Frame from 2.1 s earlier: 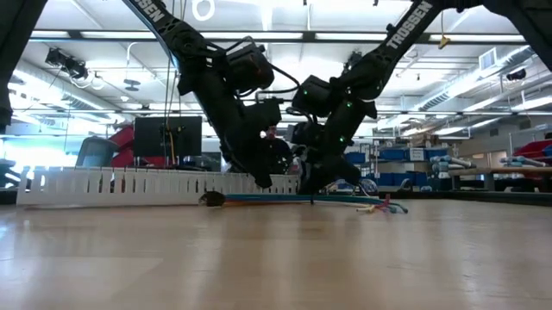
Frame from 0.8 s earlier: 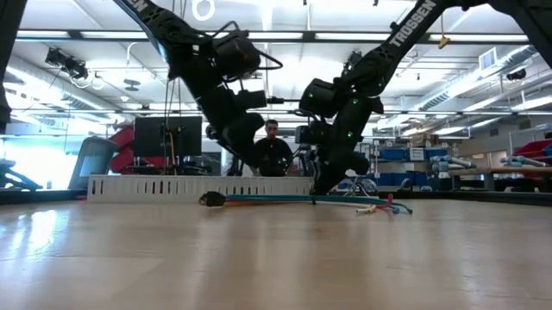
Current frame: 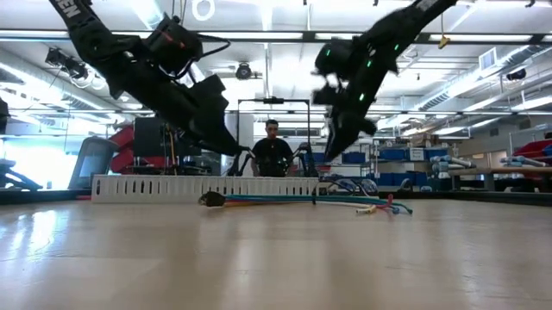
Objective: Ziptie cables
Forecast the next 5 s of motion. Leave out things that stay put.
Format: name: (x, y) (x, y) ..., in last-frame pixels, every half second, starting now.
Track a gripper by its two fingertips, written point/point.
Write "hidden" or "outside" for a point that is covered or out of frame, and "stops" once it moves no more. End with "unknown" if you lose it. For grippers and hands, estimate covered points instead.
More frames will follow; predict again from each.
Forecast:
multicolored cable bundle with zip tie: (303, 200) (303, 200) (303, 200) (304, 200) (309, 190) (317, 175) (309, 158) (284, 162) (263, 170) (253, 169) (252, 169)
robot's left gripper: (235, 154)/(242, 152) (238, 155)/(242, 153) (215, 182)/(220, 177) (208, 190)/(213, 186) (228, 202)/(230, 204) (233, 138)/(234, 140) (237, 104)/(238, 105) (205, 111)/(205, 113) (171, 135)/(172, 137) (158, 145)/(158, 147) (158, 148)/(158, 150)
robot's right gripper: (327, 159)/(325, 157) (358, 112)/(360, 115) (381, 149)/(385, 151) (358, 129)/(362, 133) (351, 126)/(356, 130) (330, 114)/(334, 117) (287, 174)/(290, 174) (304, 200)/(304, 200) (309, 195)/(309, 195) (289, 163)/(289, 163) (307, 176)/(309, 175)

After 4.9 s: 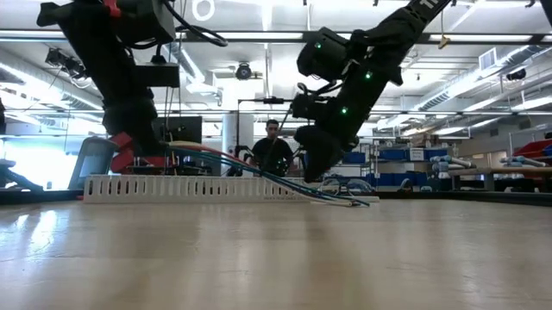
multicolored cable bundle with zip tie: (252, 169) (252, 169) (253, 168) (252, 166) (249, 158) (236, 161) (231, 169) (231, 171) (229, 166) (227, 159) (229, 170)
robot's left gripper: (157, 148)/(157, 150) (160, 147)/(161, 149) (163, 147)/(164, 148) (163, 146)/(163, 148) (158, 129)/(159, 130) (139, 142)/(138, 144) (134, 166)/(134, 167) (137, 173)/(137, 174) (135, 170)/(137, 172) (134, 164)/(136, 167) (133, 166)/(136, 169)
robot's right gripper: (307, 179)/(308, 178) (315, 188)/(323, 187) (319, 200)/(329, 200) (330, 202)/(330, 202) (318, 155)/(318, 155) (298, 142)/(298, 142) stops

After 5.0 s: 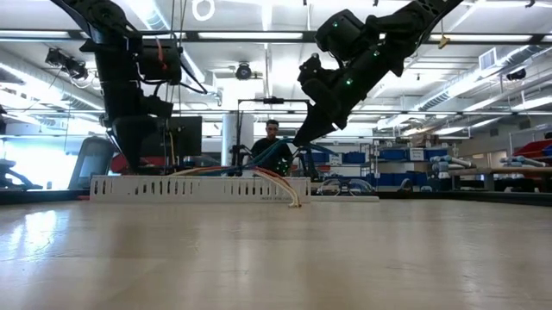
white slotted cable duct: (200, 189) (199, 189) (199, 189) (199, 189) (200, 189) (204, 189) (208, 189) (219, 189) (235, 189) stops
multicolored cable bundle with zip tie: (229, 170) (229, 170) (231, 172) (231, 173) (234, 174) (242, 175) (249, 177) (257, 181) (263, 183) stops
robot's left gripper: (133, 166)/(136, 169) (151, 162)/(156, 164) (180, 151)/(186, 151) (213, 100)/(217, 93) (204, 103)/(206, 94) (203, 104)/(206, 94) (202, 108)/(204, 98) (202, 108)/(204, 97) (202, 107)/(204, 97) (195, 138)/(200, 132) (226, 148)/(231, 145)
robot's right gripper: (294, 140)/(295, 141) (294, 139)/(295, 139) (292, 138)/(298, 141) (295, 164)/(303, 167) (275, 200)/(285, 204) (280, 173)/(281, 173) (303, 170)/(304, 170) (306, 172)/(307, 171) (326, 175)/(326, 171) (328, 150)/(328, 148) (376, 170)/(376, 172)

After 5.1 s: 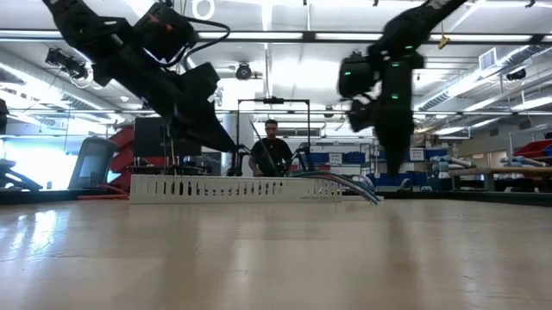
robot's left gripper: (229, 150)/(234, 147) (240, 138)/(246, 134) (239, 139)/(245, 135) (238, 141)/(244, 136) (238, 141)/(244, 137) (238, 141)/(244, 137) (238, 141)/(244, 137) (238, 141)/(244, 137) (239, 141)/(244, 137) (238, 143)/(244, 137) (233, 148)/(238, 145)
robot's right gripper: (389, 174)/(390, 175) (366, 158)/(367, 160) (347, 178)/(354, 179) (349, 200)/(354, 198) (346, 167)/(346, 167) (344, 166)/(345, 166) (341, 184)/(346, 183) (349, 193)/(350, 193) (346, 179)/(347, 179) (350, 196)/(351, 196) (350, 162)/(355, 162)

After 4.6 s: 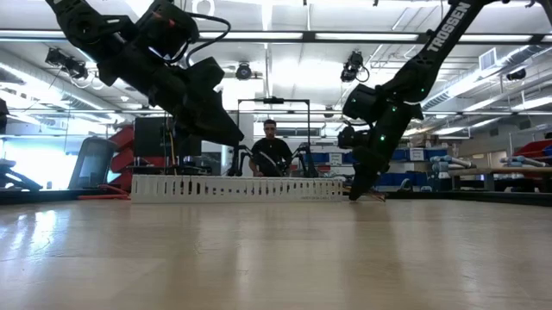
robot's left gripper: (237, 144)/(243, 138) (231, 148)/(237, 146) (213, 144)/(217, 146) (214, 150)/(215, 150) (209, 182)/(209, 182) (203, 185)/(203, 185) (194, 194)/(194, 194) (197, 193)/(197, 193) stops
robot's right gripper: (349, 196)/(351, 196) (349, 149)/(355, 151) (343, 147)/(343, 147) (296, 146)/(296, 146) (304, 146)/(305, 146) (312, 139)/(313, 139) (313, 159)/(312, 158) (317, 174)/(316, 172) (318, 173)/(318, 173) (316, 169)/(315, 168) (323, 186)/(322, 185)

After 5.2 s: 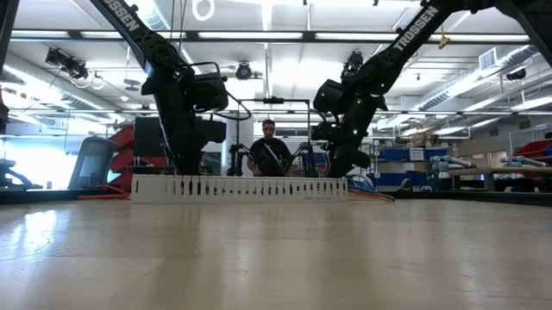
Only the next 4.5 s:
robot's left gripper: (197, 194)/(197, 194) (178, 205)/(178, 205) (170, 198)/(170, 198) (219, 182)/(219, 182) (204, 197)/(204, 197) (169, 198)/(169, 198) (188, 183)/(188, 183) (201, 190)/(201, 190) (175, 197)/(175, 197) (200, 183)/(200, 183)

